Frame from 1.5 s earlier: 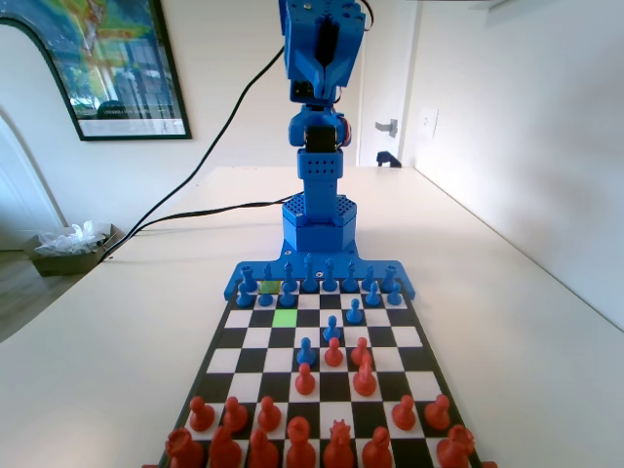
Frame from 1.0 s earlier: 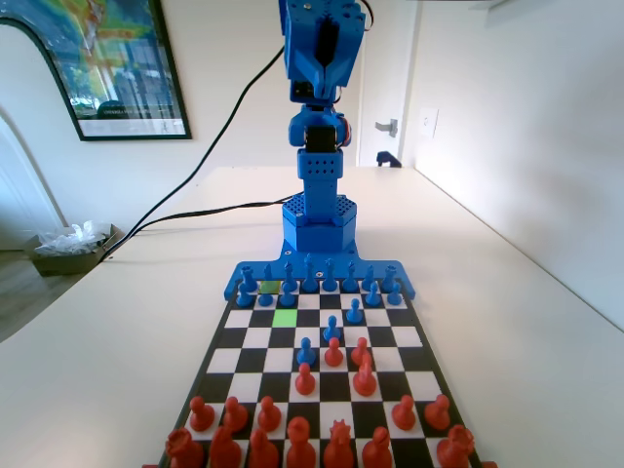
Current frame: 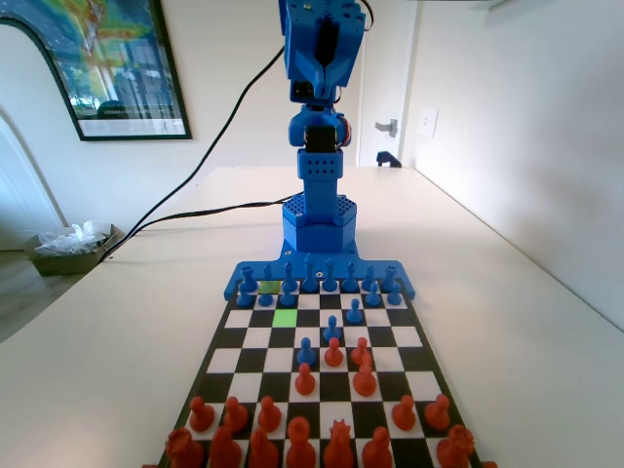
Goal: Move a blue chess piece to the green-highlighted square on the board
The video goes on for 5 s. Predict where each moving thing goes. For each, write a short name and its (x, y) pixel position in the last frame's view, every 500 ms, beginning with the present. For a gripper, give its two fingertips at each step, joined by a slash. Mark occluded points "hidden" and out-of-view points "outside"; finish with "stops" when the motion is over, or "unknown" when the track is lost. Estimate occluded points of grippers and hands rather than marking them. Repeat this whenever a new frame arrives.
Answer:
gripper: (314, 119)/(316, 119) (314, 119)/(316, 119) (314, 119)/(316, 119) (312, 119)/(312, 119) (316, 135)/(316, 135) (309, 151)/(309, 151) (293, 220)/(293, 220) (275, 243)/(275, 243) (270, 249)/(270, 249) (264, 255)/(265, 255) (252, 257)/(252, 257)

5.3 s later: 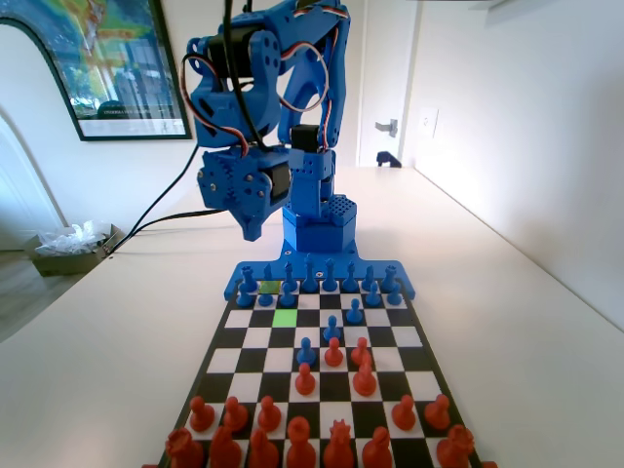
gripper: (247, 266)/(248, 266) (254, 280)/(260, 280) (256, 282)/(266, 282) (253, 288)/(263, 288) (261, 288)/(271, 288) (264, 291)/(273, 292) (260, 296)/(269, 297) (261, 298)/(271, 299) stops

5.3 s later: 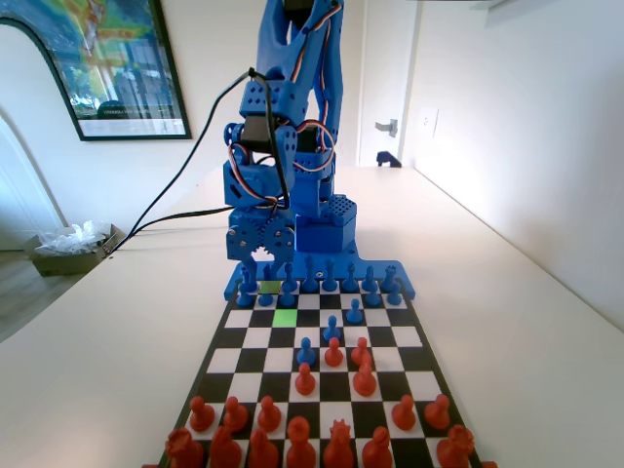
gripper: (256, 301)/(265, 301) (255, 300)/(264, 300) (258, 301)/(267, 300) (257, 301)/(266, 301) (258, 288)/(266, 289) (254, 287)/(261, 289) (263, 281)/(270, 283) (262, 289)/(269, 291) (260, 296)/(264, 297) (262, 297)/(266, 298) (265, 294)/(270, 295)

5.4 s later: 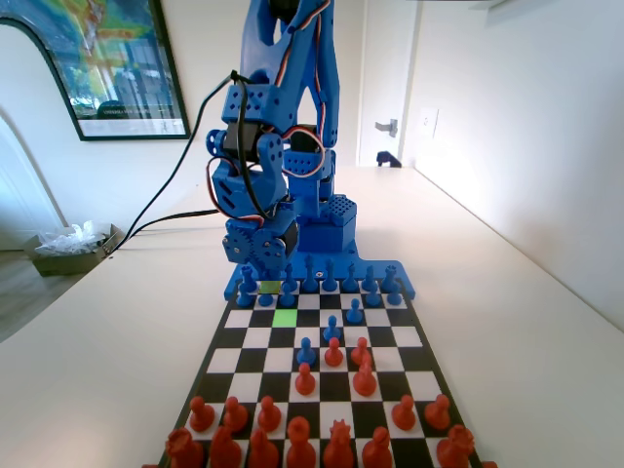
blue chess knight: (269, 278) (270, 273) (270, 267) (273, 275) (276, 287) (280, 298) (280, 303) (280, 308) stops
gripper: (268, 292)/(273, 293) (270, 289)/(272, 289) (268, 279)/(271, 280) (266, 295)/(269, 296) (274, 318)/(277, 319) (277, 319)/(280, 319) (275, 324)/(278, 325) (274, 328)/(278, 328) (273, 330)/(283, 332) (277, 318)/(291, 321) (280, 265)/(280, 265)

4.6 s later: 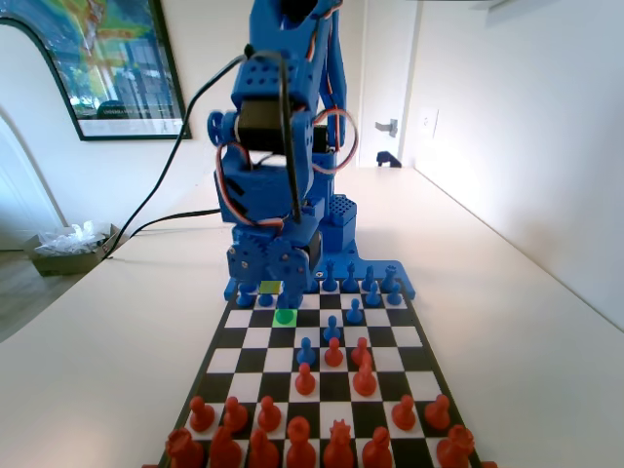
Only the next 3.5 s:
gripper: (276, 315)/(290, 317) (283, 244)/(283, 244) (314, 143)/(314, 143) (329, 140)/(329, 140) (331, 132)/(331, 132) (317, 122)/(318, 123) stops

